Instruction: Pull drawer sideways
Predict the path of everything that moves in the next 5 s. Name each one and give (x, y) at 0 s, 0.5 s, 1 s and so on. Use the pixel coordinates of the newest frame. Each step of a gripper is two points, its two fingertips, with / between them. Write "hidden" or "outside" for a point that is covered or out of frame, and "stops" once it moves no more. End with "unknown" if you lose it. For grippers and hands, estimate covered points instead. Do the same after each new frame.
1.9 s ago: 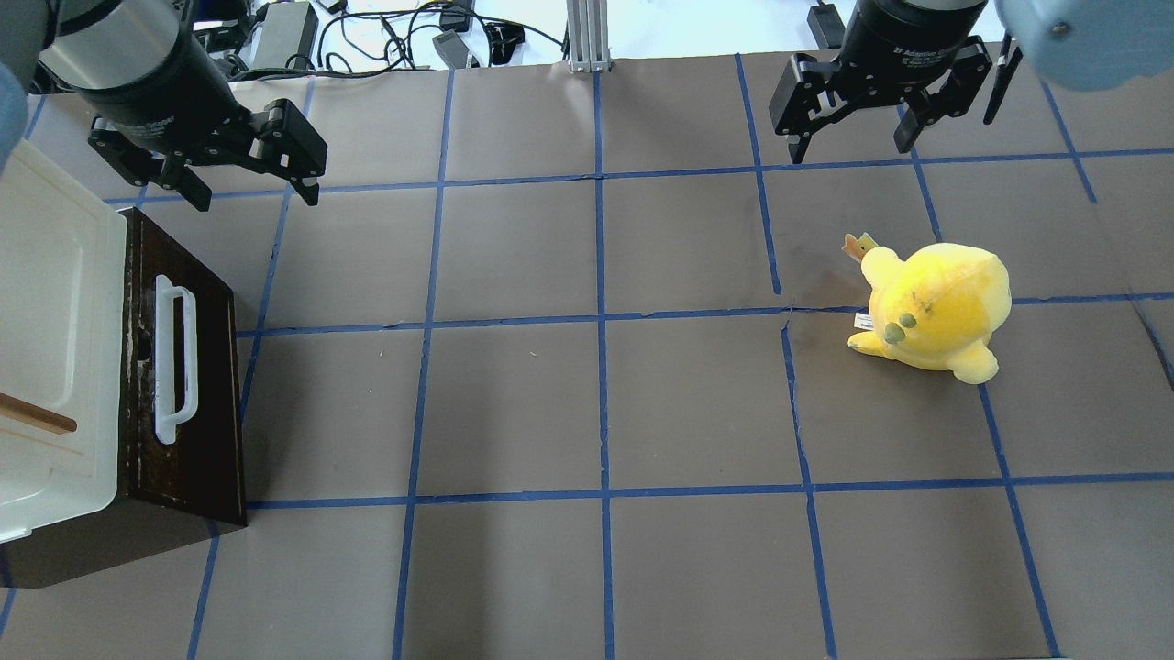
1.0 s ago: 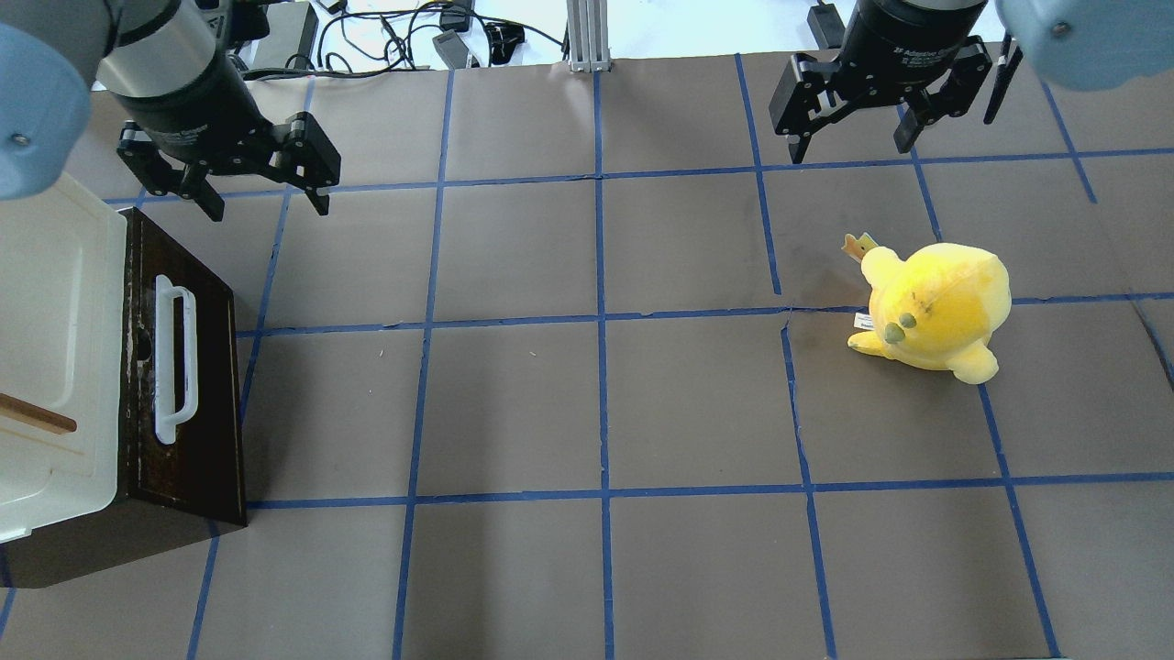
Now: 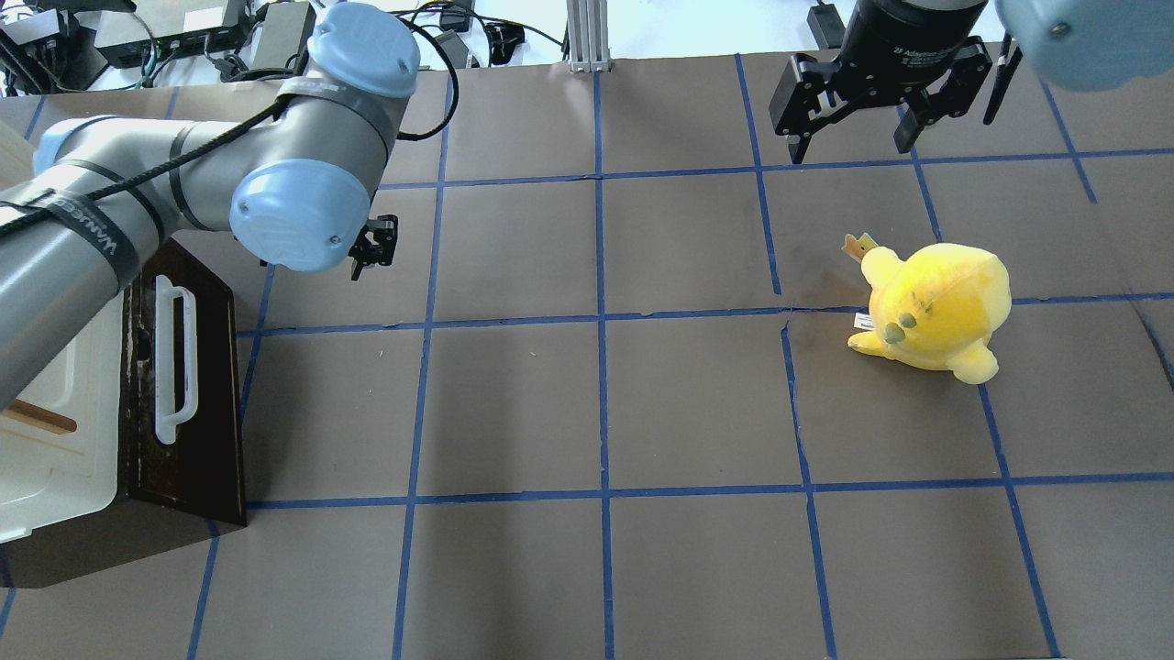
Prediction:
robot's left gripper: (273, 261)/(355, 273) (231, 262)/(309, 290) (201, 295)/(273, 329) (169, 314)/(240, 350) (167, 313)/(235, 350) (168, 316)/(226, 349) (172, 324)/(215, 348) (161, 331)/(204, 355) stops

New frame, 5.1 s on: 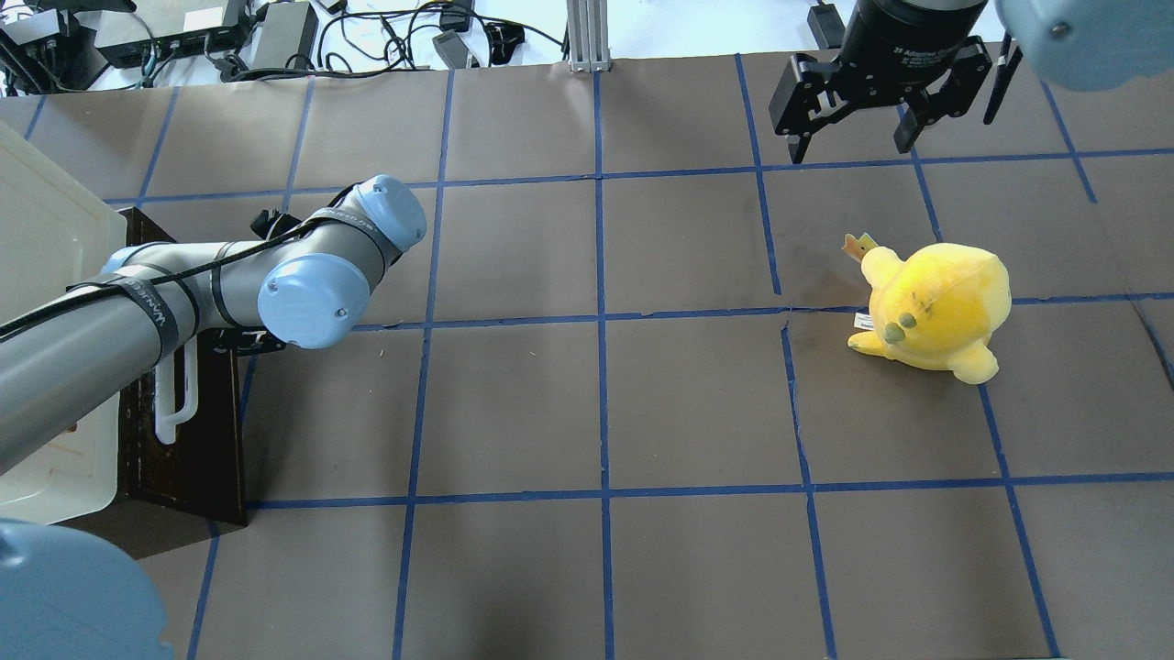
wooden drawer with white handle: (139, 359) (139, 359) (139, 359) (139, 359) (143, 358) (154, 356) (168, 352) (181, 352) (192, 350) (200, 348) (204, 346)
robot's left gripper: (164, 333)/(197, 352) (167, 335)/(194, 350) (169, 335)/(190, 348) (169, 336)/(190, 348) (178, 336)/(195, 346) (191, 328)/(208, 338) (213, 319)/(230, 330) (231, 317)/(248, 328) (248, 317)/(265, 328) (257, 309)/(274, 320) (260, 308)/(278, 320)

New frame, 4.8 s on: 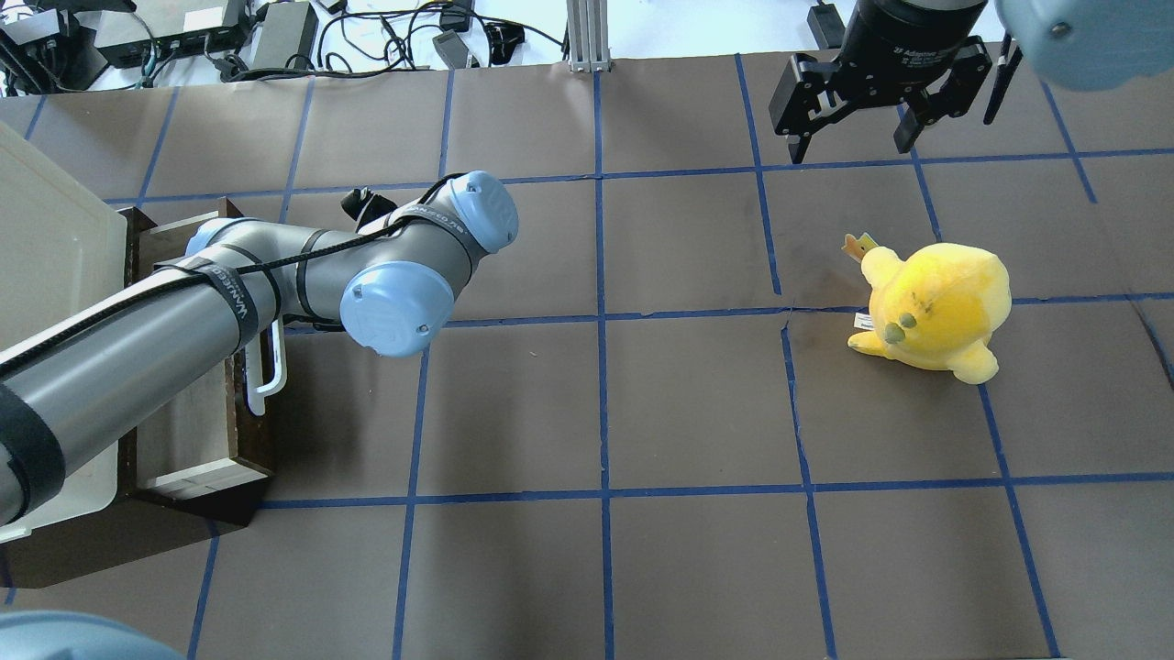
robot's left gripper: (259, 309)/(276, 320) (271, 304)/(289, 315) (276, 307)/(293, 318) (274, 309)/(290, 320) (271, 308)/(287, 319) (262, 301)/(299, 325) (264, 279)/(323, 314) (293, 227)/(372, 263) (327, 211)/(418, 226) (276, 194)/(370, 191) (276, 206)/(369, 201)

